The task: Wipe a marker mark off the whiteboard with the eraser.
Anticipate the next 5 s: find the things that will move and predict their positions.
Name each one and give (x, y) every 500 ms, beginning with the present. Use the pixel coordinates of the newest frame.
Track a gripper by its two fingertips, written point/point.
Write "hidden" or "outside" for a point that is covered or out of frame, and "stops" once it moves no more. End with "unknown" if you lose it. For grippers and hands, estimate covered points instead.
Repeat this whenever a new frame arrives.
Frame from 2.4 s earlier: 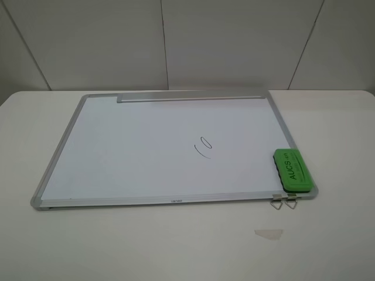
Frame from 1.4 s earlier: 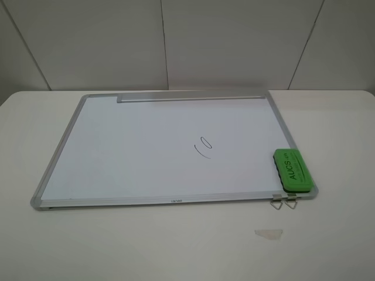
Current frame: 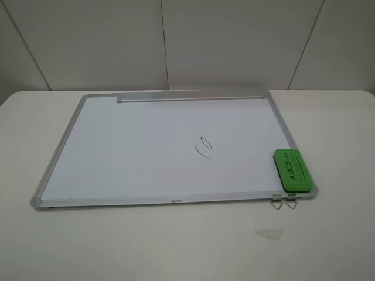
green whiteboard eraser: (292, 170) (292, 170) (292, 170) (292, 170) (292, 170) (293, 169) (295, 162) (272, 134) (229, 128) (207, 145) (200, 151)
black robot gripper: outside outside (298, 134)/(342, 135) (278, 150)/(316, 144) (278, 163)/(311, 158) (278, 173)/(308, 168) (280, 166)/(309, 161) (258, 138)/(286, 132) (216, 133)/(242, 124) (196, 150)/(219, 139) (189, 156)/(212, 145)

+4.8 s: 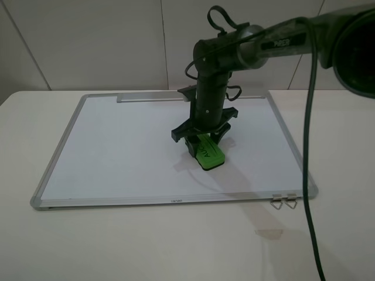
green whiteboard eraser: (204, 151) (193, 150) (194, 148) (225, 131) (203, 142) (169, 160) (212, 139) (265, 126) (282, 152) stops
black robot gripper: (194, 157)/(216, 145) (182, 155)/(206, 145) (184, 153)/(205, 142) (215, 136)/(237, 128) (192, 147)/(215, 137) (158, 164)/(180, 152) (200, 146)/(223, 134) (250, 130)/(278, 124) (266, 156)/(295, 151) (264, 155)/(296, 153) outside

